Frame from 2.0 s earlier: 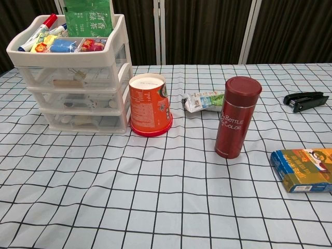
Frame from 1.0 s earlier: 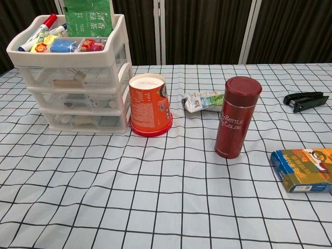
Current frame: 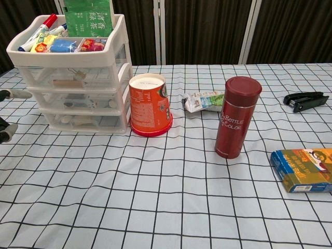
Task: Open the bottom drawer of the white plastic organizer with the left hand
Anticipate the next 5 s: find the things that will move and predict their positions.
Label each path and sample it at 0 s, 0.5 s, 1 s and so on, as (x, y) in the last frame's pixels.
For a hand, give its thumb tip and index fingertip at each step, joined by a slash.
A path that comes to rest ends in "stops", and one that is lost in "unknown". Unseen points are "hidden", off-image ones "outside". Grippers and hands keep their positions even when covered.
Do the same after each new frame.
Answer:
left robot hand: (16, 126)/(31, 95) (42, 134)/(58, 116) (61, 141)/(75, 128) (68, 140)/(81, 127) (77, 138)/(91, 126) (81, 138)/(94, 127) (84, 137)/(97, 127) stops

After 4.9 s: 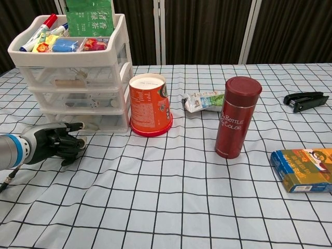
clear plastic drawer: (89, 113) (89, 114) (89, 114) (89, 114) (89, 114) (89, 114) (90, 114) (90, 114) (89, 119) stops
left robot hand: (86, 137)/(98, 129) (84, 139)/(99, 129) (78, 140)/(95, 131) (77, 137)/(94, 130) (81, 135)/(96, 128) (83, 135)/(97, 128) (85, 134)/(99, 128) (86, 135)/(100, 128) (85, 144)/(104, 139) (74, 151)/(96, 145) (51, 141)/(74, 128)

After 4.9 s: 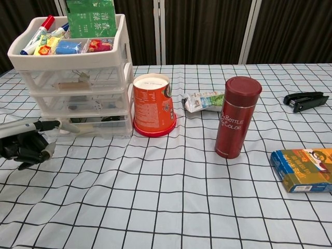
clear plastic drawer: (89, 120) (89, 120) (89, 120) (85, 131) (79, 144) (77, 148) stops
bunch of black keys: (111, 119) (111, 119) (111, 119) (108, 125) (102, 141) (100, 148) stops
left robot hand: (54, 144)/(78, 131) (37, 130)/(57, 114) (45, 134)/(64, 120) (47, 138)/(62, 140) (45, 137)/(52, 151) (41, 129)/(49, 140) (39, 133)/(52, 127) (35, 152)/(57, 123) (35, 154)/(63, 122) (50, 151)/(72, 126) (64, 153)/(80, 134)

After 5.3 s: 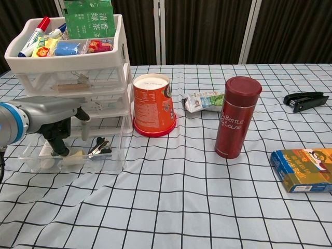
left robot hand: (72, 154)/(85, 140) (81, 149)/(87, 136) (85, 150)/(94, 134) (86, 147)/(95, 133) (88, 148)/(96, 135) (88, 143)/(97, 132) (92, 144)/(99, 135) (93, 146)/(100, 136) (96, 148)/(102, 137) stops

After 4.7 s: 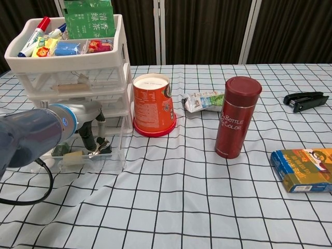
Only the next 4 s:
bunch of black keys: (100, 148) (101, 148) (101, 148) (101, 146) (92, 138) (54, 129) (13, 128) (11, 140) (24, 150)
left robot hand: (96, 148)/(102, 139) (100, 148)/(104, 140) (103, 147)/(107, 141) (103, 145)/(109, 139) (92, 136)/(100, 129) (55, 123)/(64, 118) (14, 121)/(19, 119) (0, 132)/(5, 128) outside

